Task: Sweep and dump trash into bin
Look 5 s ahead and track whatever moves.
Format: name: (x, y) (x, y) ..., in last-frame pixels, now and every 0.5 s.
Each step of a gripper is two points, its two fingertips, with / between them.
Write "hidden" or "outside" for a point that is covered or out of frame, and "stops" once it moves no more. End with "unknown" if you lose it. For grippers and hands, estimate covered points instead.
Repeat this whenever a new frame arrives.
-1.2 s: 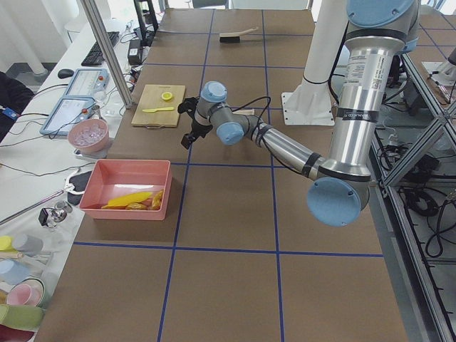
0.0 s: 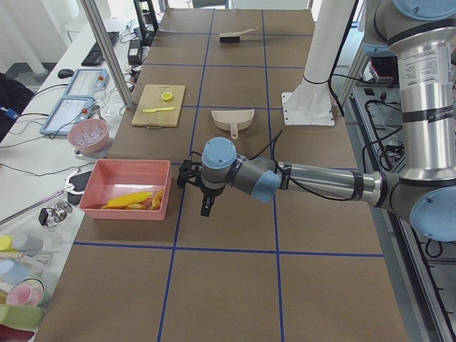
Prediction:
robot's left gripper: (207, 214)/(213, 191) (220, 239)/(224, 215) (225, 251)/(230, 225) (225, 256)/(229, 229) (225, 257)/(229, 230) (227, 259)/(230, 232) (228, 265)/(231, 237) (228, 268)/(231, 240) stops

